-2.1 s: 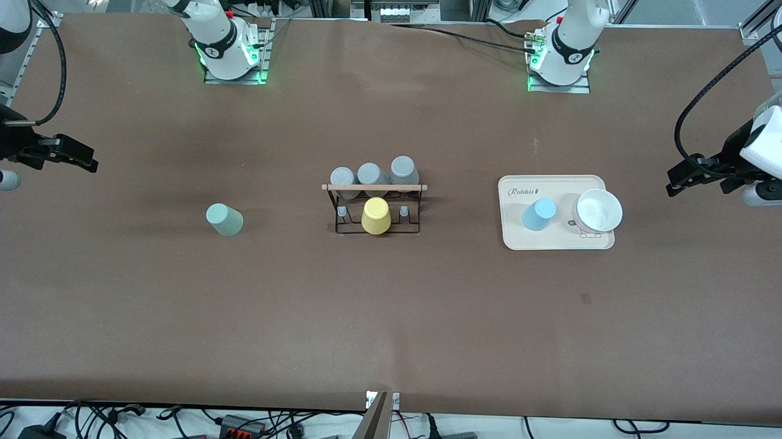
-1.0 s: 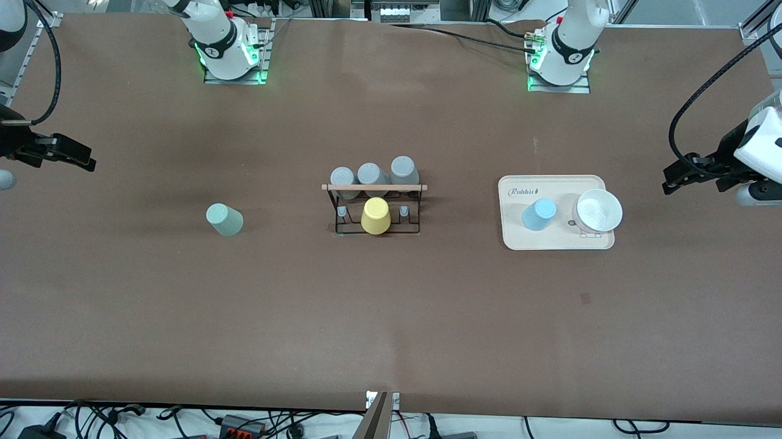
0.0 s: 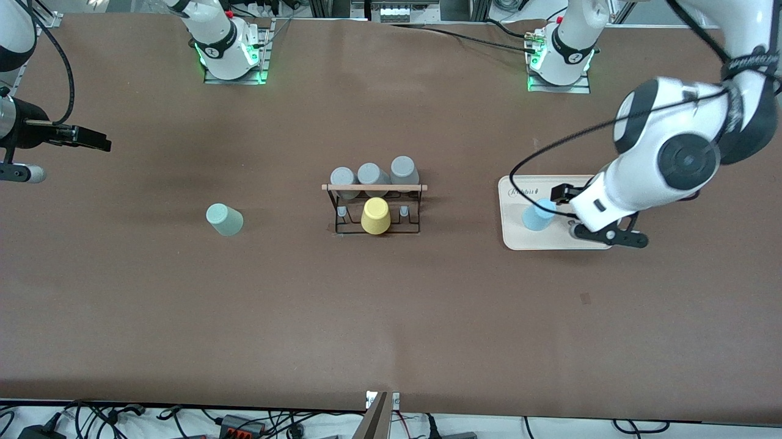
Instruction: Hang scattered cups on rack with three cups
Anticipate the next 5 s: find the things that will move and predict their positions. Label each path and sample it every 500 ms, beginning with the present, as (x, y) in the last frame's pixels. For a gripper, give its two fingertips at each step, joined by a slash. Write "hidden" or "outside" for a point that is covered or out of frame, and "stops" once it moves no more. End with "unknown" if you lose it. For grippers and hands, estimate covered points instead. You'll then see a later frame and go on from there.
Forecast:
light blue cup: (539, 215) (539, 215) (539, 215) (539, 215) (539, 215) (539, 215) (546, 218) (531, 223) (484, 225) (440, 222) hidden
robot's left gripper: (560, 201)/(601, 207) (541, 210)/(577, 215) (533, 209)/(567, 212) (531, 208)/(563, 212) (530, 206)/(560, 209) (532, 207)/(554, 209) (537, 206)/(560, 209) (545, 214)/(572, 218) (477, 206)/(504, 214) (428, 201)/(455, 207) (406, 193)/(432, 196)
robot's right gripper: (64, 141)/(107, 147) (68, 140)/(111, 146) (71, 139)/(114, 144) (83, 139)/(124, 144) (96, 142)/(136, 146) (110, 150)/(150, 152) (136, 183)/(173, 184) (172, 200)/(207, 198) (189, 214)/(223, 211) (199, 223)/(232, 219) (203, 223)/(235, 220)

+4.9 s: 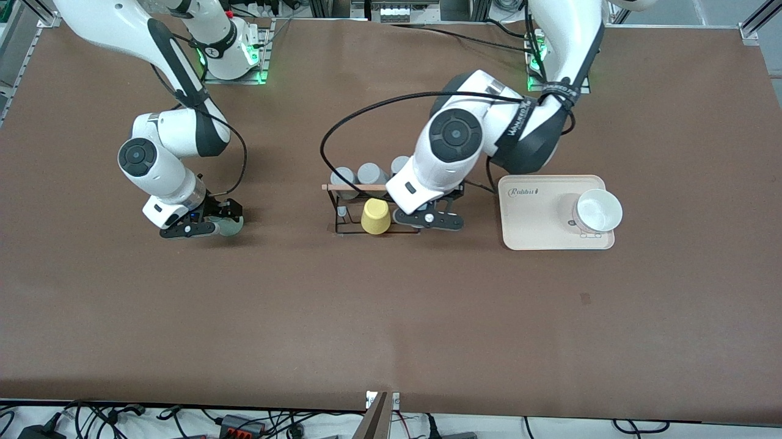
mint green cup: (225, 220) (225, 220) (225, 221) (225, 221) (225, 222) (221, 223) (201, 216) (226, 205) (275, 206) (325, 211) (341, 211)
robot's left gripper: (408, 194)/(435, 198) (399, 191)/(425, 194) (393, 192)/(418, 195) (393, 195)/(418, 199) (396, 199)/(420, 202) (398, 201)/(434, 204) (451, 217)/(492, 215) (563, 238)/(608, 232) (666, 217)/(714, 215) (666, 191)/(713, 190) (658, 178)/(705, 177)
robot's right gripper: (203, 223)/(235, 220) (203, 222)/(236, 218) (204, 220)/(236, 217) (204, 219)/(236, 216) (210, 219)/(233, 217) (209, 220)/(231, 218) (184, 213)/(210, 212) (201, 197)/(230, 201) (286, 193)/(313, 199) (318, 203)/(344, 208) (326, 200)/(352, 205)

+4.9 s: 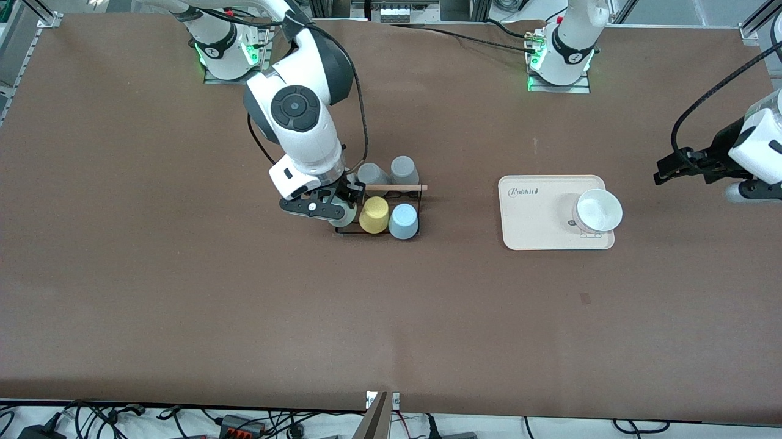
robot's left gripper: (657, 180)/(704, 179) (664, 167)/(712, 166) stops
robot's right gripper: (325, 201)/(351, 205) (330, 199)/(355, 204) (328, 200)/(354, 204) (328, 202)/(353, 207) (327, 202)/(354, 207) (322, 200)/(357, 207) (294, 200)/(331, 209) (162, 198)/(205, 207) (25, 169)/(72, 178) (31, 157)/(79, 165) (32, 161)/(80, 166)

